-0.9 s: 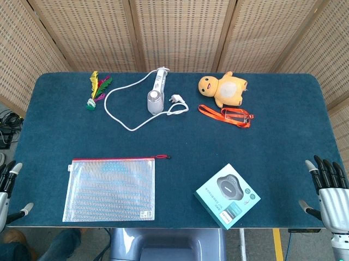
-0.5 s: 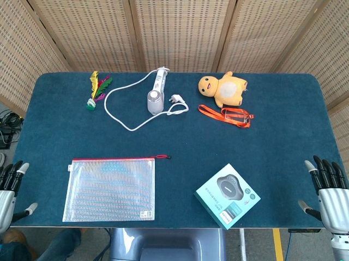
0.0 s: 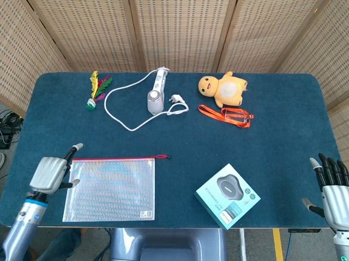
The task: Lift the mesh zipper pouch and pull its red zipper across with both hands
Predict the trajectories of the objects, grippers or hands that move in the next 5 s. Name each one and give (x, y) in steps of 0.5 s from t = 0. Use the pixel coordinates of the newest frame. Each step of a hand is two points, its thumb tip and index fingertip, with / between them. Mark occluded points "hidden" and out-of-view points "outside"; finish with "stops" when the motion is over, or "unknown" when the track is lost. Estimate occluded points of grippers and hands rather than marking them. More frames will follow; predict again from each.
mesh pouch with red zipper: (111, 190) (111, 190) (111, 190) (111, 190) (111, 190) (111, 190) (114, 186) (122, 181) (131, 177) (135, 176) (138, 175)
left robot hand: (77, 181)/(81, 145) (134, 167)/(142, 143) (155, 161)/(161, 149) (161, 160)/(164, 151) (163, 160)/(166, 154) (163, 159)/(165, 155) (158, 150)/(160, 147) (155, 142)/(157, 139) (160, 141)/(161, 137) (164, 141)/(166, 137) (168, 140)/(170, 137)
right robot hand: (304, 200)/(311, 159) (308, 196)/(317, 156) (315, 197)/(325, 156) (315, 197)/(326, 156) (314, 196)/(325, 156) (313, 197)/(323, 156) (296, 188)/(301, 147) (265, 174)/(263, 132) (211, 167)/(208, 138) (181, 164)/(180, 144) (168, 158)/(168, 141)

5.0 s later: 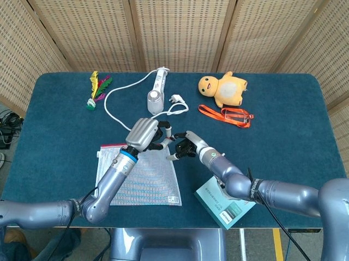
mesh pouch with red zipper: (138, 175) (140, 175) (142, 173) (147, 169) (150, 160) (158, 153) (161, 151) (161, 151) (148, 164) stops
left robot hand: (168, 140)/(170, 137) (168, 140)/(170, 137) (162, 139)/(164, 135) (146, 136)/(148, 133) (124, 134)/(126, 130) (104, 134)/(106, 131) (93, 133)/(95, 130) (93, 133)/(94, 129) (84, 140)/(80, 99) (46, 156)/(34, 114) (23, 190)/(7, 149)
right robot hand: (168, 158)/(168, 141) (167, 151)/(170, 141) (171, 146)/(171, 139) (177, 141)/(177, 134) (187, 134)/(185, 127) (197, 127)/(197, 120) (206, 126)/(206, 119) (206, 126)/(206, 119) (215, 139)/(228, 103) (250, 156)/(256, 115) (285, 182)/(286, 142)

